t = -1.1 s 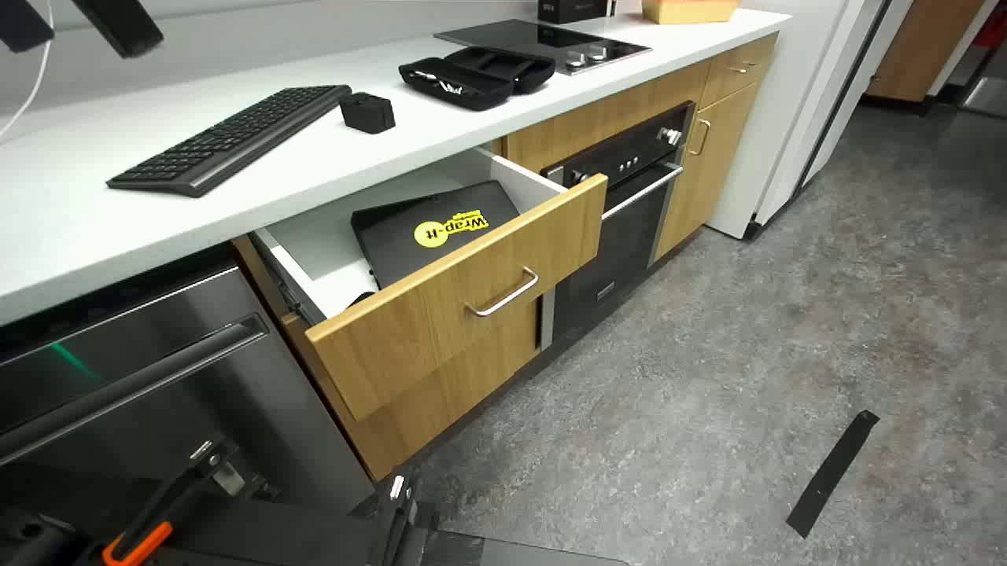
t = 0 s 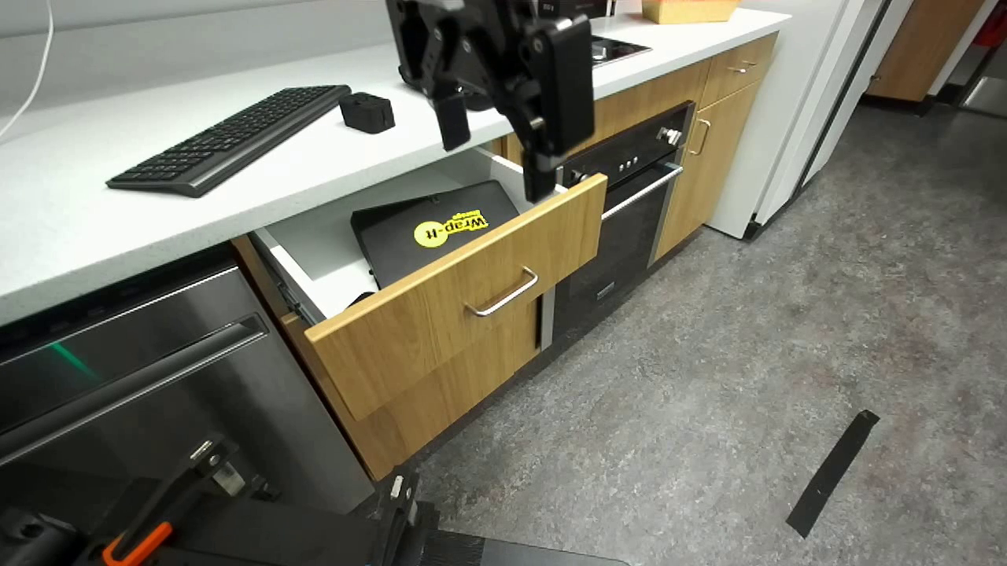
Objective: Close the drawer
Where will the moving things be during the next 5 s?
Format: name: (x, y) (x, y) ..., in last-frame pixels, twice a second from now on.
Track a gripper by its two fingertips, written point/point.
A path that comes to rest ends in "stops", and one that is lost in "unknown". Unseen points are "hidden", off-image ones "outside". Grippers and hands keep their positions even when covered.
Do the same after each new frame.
wooden drawer with metal handle: (436, 267) (436, 267) (436, 267) (436, 267) (430, 265) (422, 261) (413, 257) (388, 245) (380, 240) (377, 238) (367, 230)
black robot gripper: (456, 143)/(540, 195) (480, 164)/(559, 216) (530, 217)/(582, 251) (586, 277)/(606, 289) (592, 298)/(601, 302) (573, 298)/(581, 303) (554, 299)/(562, 303) (509, 276)/(517, 279) (498, 272)/(505, 275) (494, 270)/(500, 273) (470, 256)/(477, 259)

